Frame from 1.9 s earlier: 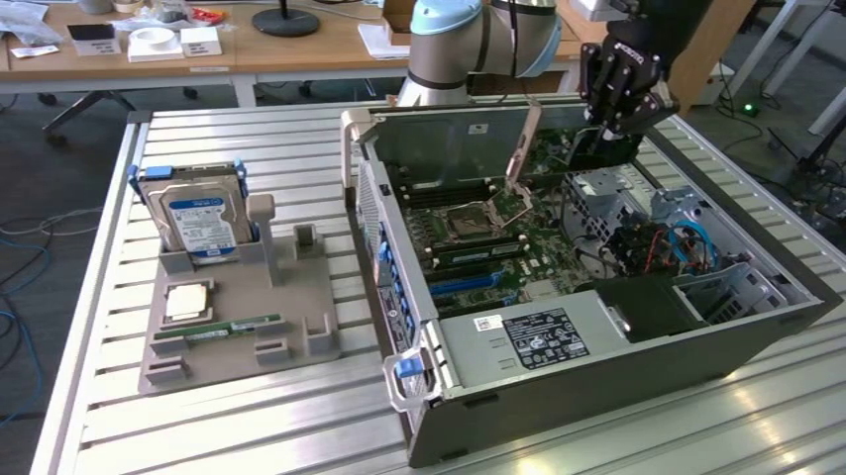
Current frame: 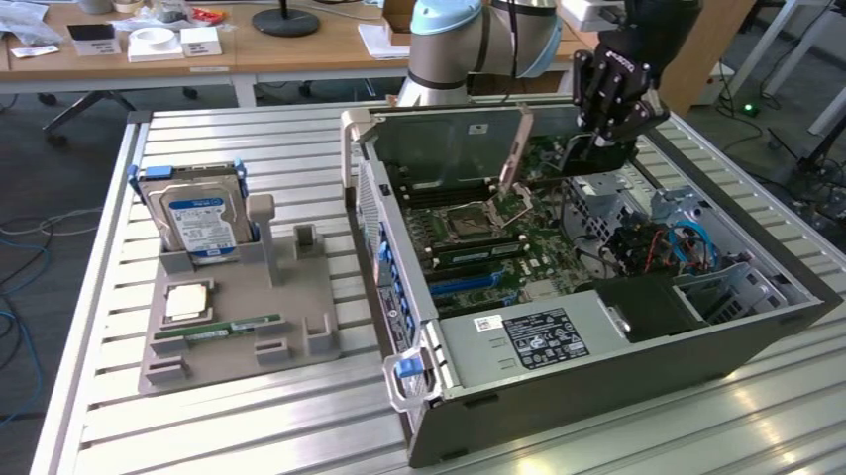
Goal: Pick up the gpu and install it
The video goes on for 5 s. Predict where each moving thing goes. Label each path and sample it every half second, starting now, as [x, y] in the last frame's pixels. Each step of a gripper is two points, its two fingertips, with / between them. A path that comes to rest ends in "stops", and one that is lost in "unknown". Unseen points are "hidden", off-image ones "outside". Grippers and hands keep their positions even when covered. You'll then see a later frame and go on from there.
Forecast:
green and black graphics card: [567, 153] [567, 153] [567, 153] [564, 154] [562, 155] [561, 156] [560, 158] [558, 160] [555, 163] [552, 167] [551, 170]
gripper: [578, 151]/[585, 160] [577, 151]/[584, 160] [576, 151]/[583, 160] [575, 151]/[582, 160] [573, 152]/[580, 161] [572, 154]/[579, 163] [571, 156]/[578, 165] [569, 156]/[576, 165] [565, 160]/[572, 169] [562, 165]/[569, 174] [561, 165]/[568, 174]

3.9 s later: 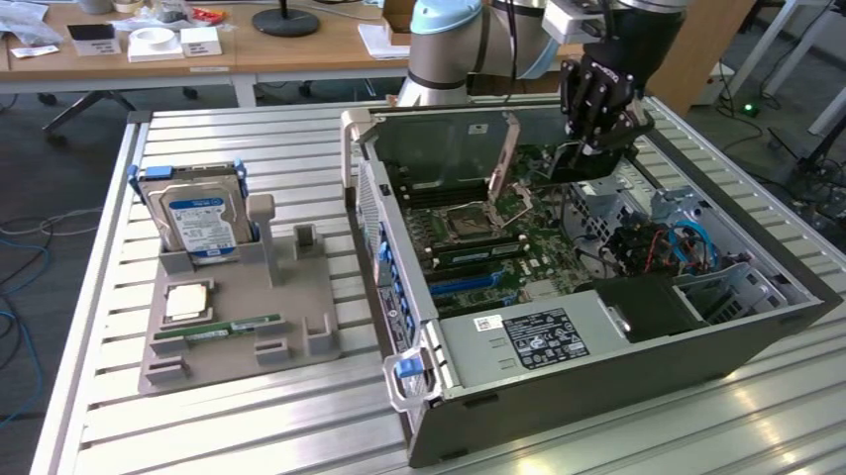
green and black graphics card: [555, 162] [553, 166] [551, 170] [550, 172] [549, 174] [549, 176] stops
gripper: [566, 159]/[573, 168] [563, 164]/[569, 173] [562, 165]/[568, 174] [560, 168]/[567, 178] [558, 173]/[565, 182] stops

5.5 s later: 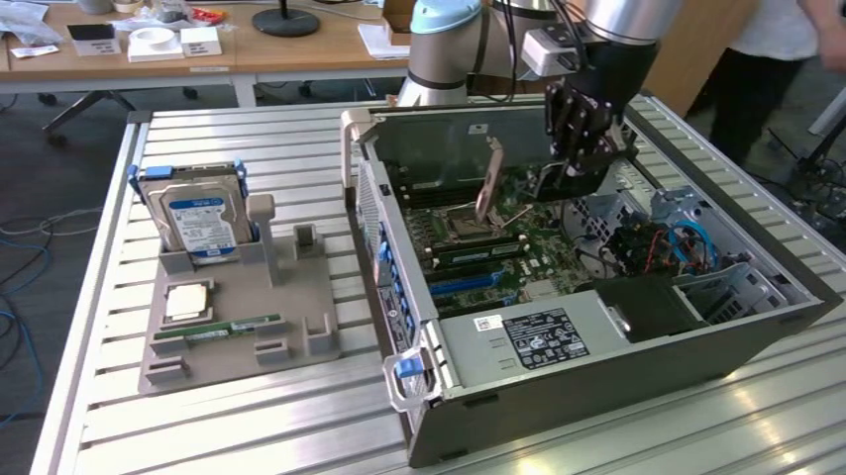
green and black graphics card: [543, 182] [541, 186] [539, 190] [537, 194] [535, 197] [533, 199] [530, 202] [531, 203] [531, 204] stops
gripper: [552, 177]/[558, 187] [550, 181]/[556, 190] [548, 185]/[554, 194] [546, 189]/[552, 198] [544, 192]/[550, 202] [541, 197]/[547, 206] [539, 199]/[545, 209] [539, 200]/[544, 209] [540, 202]/[545, 211] stops

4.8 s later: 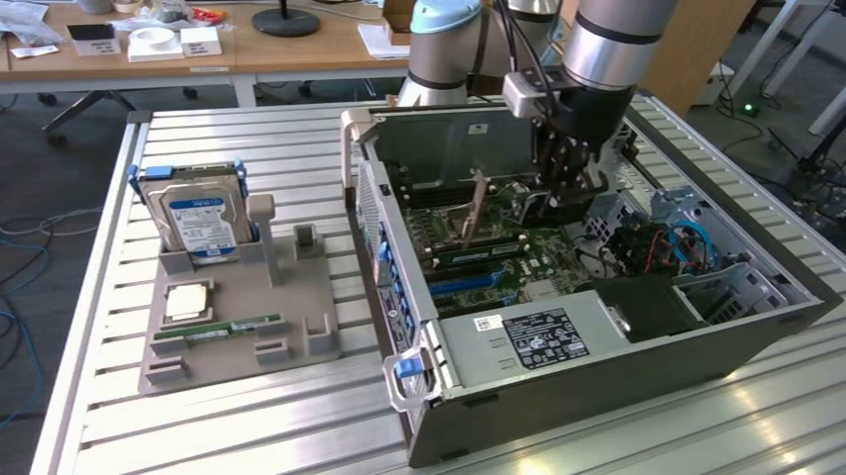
green and black graphics card: [529, 207] [525, 212] [522, 215] [520, 218] [519, 218] [517, 218] [515, 218] stops
gripper: [537, 205]/[542, 215] [534, 208]/[539, 218] [530, 213]/[535, 223] [528, 214]/[533, 224] [528, 214]/[533, 224] [526, 214]/[532, 224] [524, 215]/[529, 224] stops

